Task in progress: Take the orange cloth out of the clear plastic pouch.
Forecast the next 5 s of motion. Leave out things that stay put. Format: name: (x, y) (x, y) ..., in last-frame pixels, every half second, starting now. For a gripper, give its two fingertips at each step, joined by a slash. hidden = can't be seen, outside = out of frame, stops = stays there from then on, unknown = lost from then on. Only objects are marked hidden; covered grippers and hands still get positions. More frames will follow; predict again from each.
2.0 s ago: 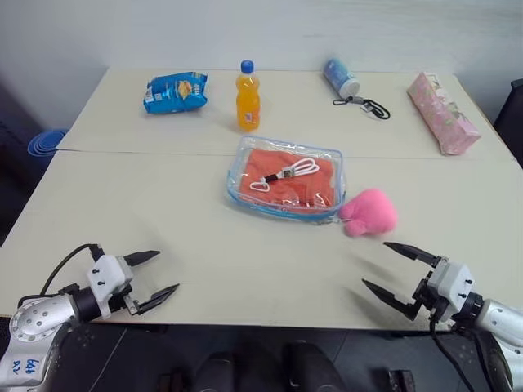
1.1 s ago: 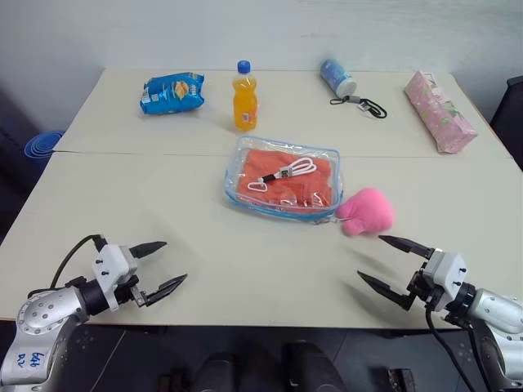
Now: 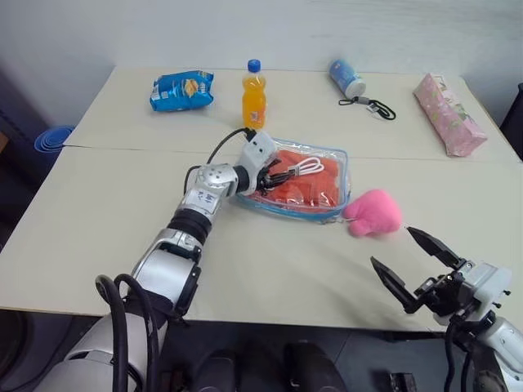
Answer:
white coiled lanyard cord: (292, 171) (268, 136) (191, 149) (136, 189) (99, 215) (100, 214) (105, 212) (105, 212) (104, 213) (102, 214) (100, 216)
clear plastic pouch with blue trim: (291, 180) (287, 180) (289, 179) (294, 180) (293, 180) (292, 189) (303, 225) (311, 209) (310, 202) stops
orange cloth: (292, 180) (288, 180) (290, 179) (295, 180) (293, 180) (293, 189) (304, 226) (310, 210) (310, 203) stops
pink plush keychain: (373, 213) (369, 212) (372, 213) (377, 215) (374, 214) (377, 224) (398, 271) (392, 266) (390, 265) (389, 264) (378, 264)
left gripper: (282, 161)/(295, 172) (263, 140)/(266, 145) (221, 139)/(226, 155) (211, 158)/(219, 188) (237, 169)/(240, 206) (251, 199)/(251, 210) (260, 244)/(259, 249) (278, 233)/(278, 238) (260, 225)/(262, 240) (248, 228)/(250, 260) (251, 235)/(251, 280)
right gripper: (406, 227)/(370, 256) (401, 221)/(365, 254) (376, 226)/(348, 267) (370, 230)/(346, 272) (387, 241)/(361, 280) (394, 245)/(365, 285) (407, 260)/(378, 300) (415, 272)/(389, 312) (422, 259)/(395, 294) (418, 254)/(399, 279) (397, 261)/(390, 273)

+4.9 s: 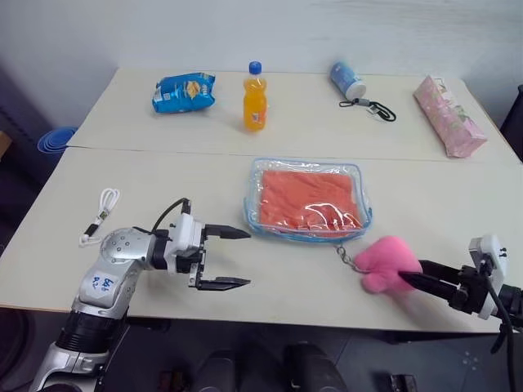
white coiled lanyard cord: (101, 216) (99, 216) (101, 215) (89, 220) (92, 220) (92, 220) (94, 219) (93, 219) (91, 219) (101, 212) (104, 212)
pink plush keychain: (388, 264) (339, 265) (325, 259) (316, 256) (320, 255) (323, 254) (305, 251) (245, 236) (177, 218) (196, 222) (198, 224)
left gripper: (252, 236)/(251, 281) (248, 233)/(250, 277) (246, 236)/(248, 278) (231, 235)/(235, 277) (269, 226)/(273, 267) (318, 230)/(320, 267) (304, 236)/(306, 256) (243, 222)/(249, 240) (174, 203)/(186, 224) (248, 202)/(248, 238) (270, 212)/(266, 229)
right gripper: (406, 261)/(398, 273) (362, 261)/(357, 272) (360, 238)/(352, 283) (388, 203)/(381, 243) (353, 217)/(354, 230) (343, 225)/(344, 230) (348, 229)/(348, 234) (353, 227)/(354, 234) (359, 224)/(359, 233) (378, 243)/(372, 289) (374, 249)/(360, 294)

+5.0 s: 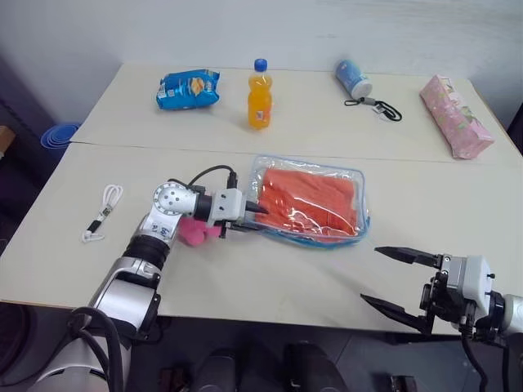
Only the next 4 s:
clear plastic pouch with blue trim: (306, 202) (312, 200) (313, 200) (312, 197) (311, 196) (312, 195) (320, 196) (300, 185) (293, 181)
orange cloth: (306, 203) (311, 203) (311, 203) (309, 199) (308, 198) (306, 201) (305, 230) (350, 272) (445, 180)
left gripper: (270, 212)/(266, 229) (278, 201)/(277, 208) (281, 199)/(281, 204) (279, 203)/(279, 207) (279, 203)/(279, 207) (282, 200)/(282, 205) (281, 189)/(281, 193) (266, 182)/(266, 186) (264, 187)/(264, 190)
right gripper: (374, 249)/(360, 294) (369, 246)/(353, 291) (332, 222)/(316, 258) (316, 212)/(302, 234) (302, 212)/(294, 226) (296, 218)/(294, 224) (316, 245)/(309, 255) (378, 247)/(377, 261) (466, 164)/(464, 169)

